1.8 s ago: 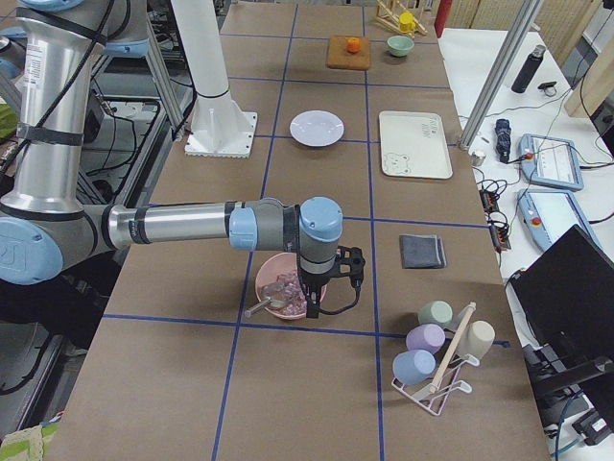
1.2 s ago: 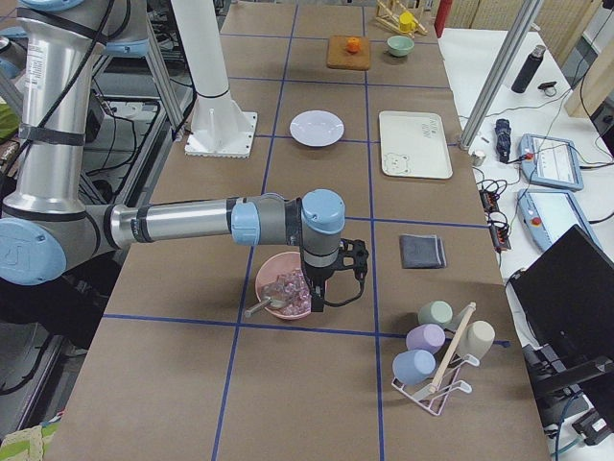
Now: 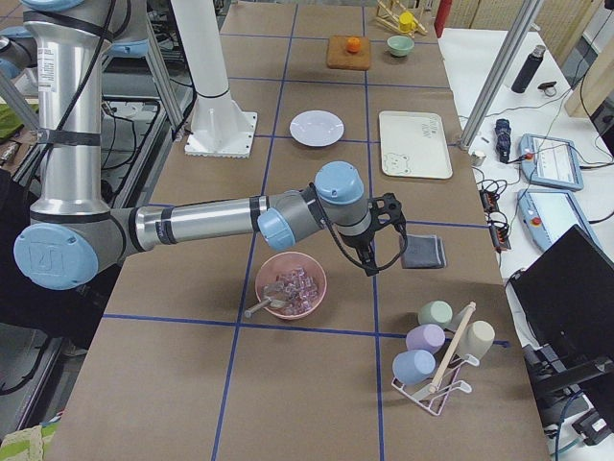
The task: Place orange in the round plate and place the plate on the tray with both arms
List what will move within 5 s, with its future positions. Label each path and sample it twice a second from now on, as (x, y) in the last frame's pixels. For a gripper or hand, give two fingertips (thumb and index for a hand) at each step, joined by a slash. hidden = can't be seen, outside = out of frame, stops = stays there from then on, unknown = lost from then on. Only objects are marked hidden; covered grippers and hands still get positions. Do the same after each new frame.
orange: (353, 44) (353, 44) (353, 44) (353, 44) (354, 44) (355, 45) (356, 45) (363, 44) (368, 49) (368, 57) hidden
robot's left gripper: outside (368, 10)/(364, 16) (362, 26)/(358, 35) (357, 33)/(353, 42) (354, 38)/(350, 48) (353, 42)/(349, 51) (355, 45)/(352, 52) (363, 44)/(359, 51) (369, 45)/(366, 52) (360, 76)/(358, 83) (343, 98)/(342, 107)
robot's right gripper: (364, 230)/(373, 261) (368, 192)/(369, 219) (358, 174)/(360, 195) (354, 173)/(356, 193) (354, 173)/(356, 193) (354, 174)/(356, 194) (354, 174)/(356, 194) (353, 174)/(356, 194) (352, 164)/(357, 184) (350, 149)/(356, 170) (348, 132)/(351, 154)

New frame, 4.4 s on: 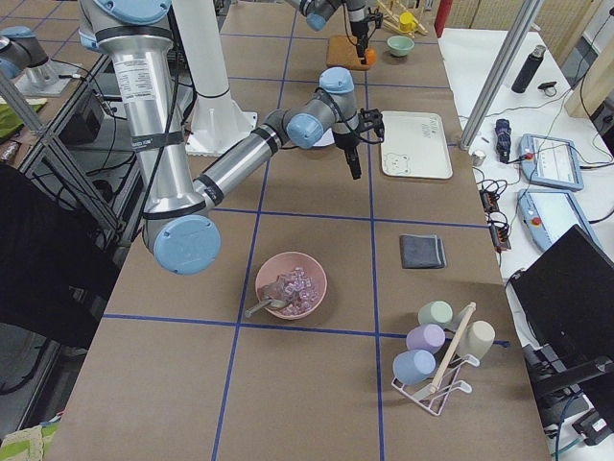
orange: (368, 57) hidden hidden hidden hidden (315, 131) stops
robot's left gripper: (362, 69)/(361, 76) (347, 93)/(347, 102) (322, 114)/(321, 123) (313, 123)/(311, 133) (315, 121)/(313, 134) (334, 97)/(330, 109) (364, 54)/(357, 65) (369, 11)/(361, 20) outside outside outside
robot's right gripper: (350, 153)/(356, 174) (349, 135)/(352, 157) (346, 125)/(347, 148) (345, 123)/(346, 146) (344, 125)/(345, 147) (344, 124)/(343, 147) (342, 117)/(336, 140) (337, 113)/(330, 136) (332, 108)/(324, 131) (312, 113)/(302, 133) (305, 120)/(294, 139)

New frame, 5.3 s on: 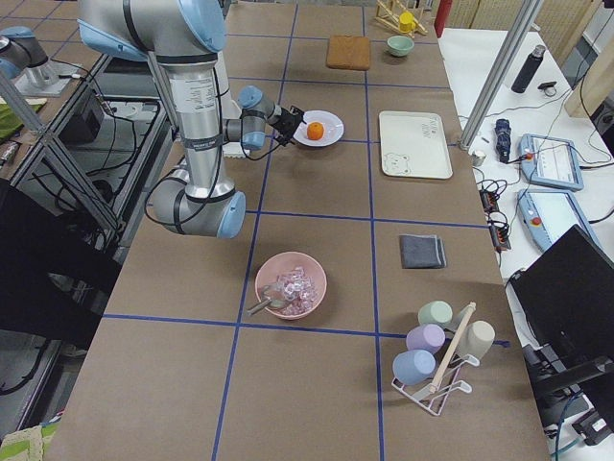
orange: (315, 131) (316, 130) (317, 129) (319, 128) (322, 123) (326, 118) (345, 118) (378, 122) (411, 126) (429, 133) (428, 141)
round white plate: (317, 128) (318, 127) (319, 126) (320, 126) (324, 122) (327, 117) (345, 117) (375, 120) (405, 122) (421, 131) (421, 140)
robot's right gripper: (305, 125)/(294, 143) (308, 128)/(298, 144) (307, 131)/(301, 142) (305, 137)/(303, 140) (309, 129)/(307, 131) (316, 117)/(315, 118) (333, 101)/(333, 102) (366, 107)/(365, 108) (396, 118)/(395, 119) (404, 129)/(403, 129) (401, 118)/(394, 128)

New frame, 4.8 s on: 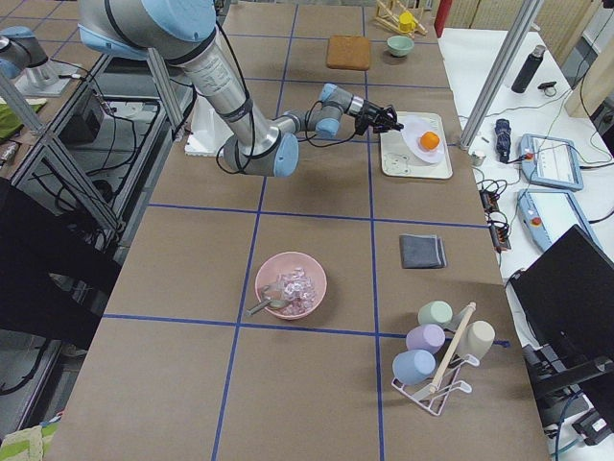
robot's right gripper: (402, 126)/(400, 129) (392, 103)/(381, 121) (384, 99)/(373, 119) (387, 130)/(384, 149) (392, 191)/(401, 212) (362, 262)/(370, 291) (327, 294)/(328, 326) stops

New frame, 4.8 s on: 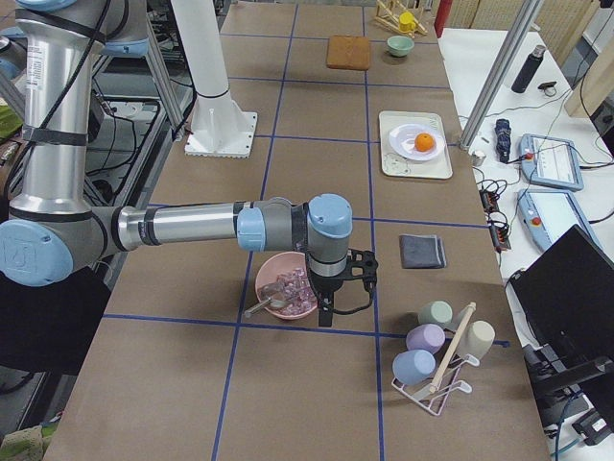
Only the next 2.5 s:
human hand: outside outside (42, 352)/(51, 361) (14, 416)/(23, 431) outside outside

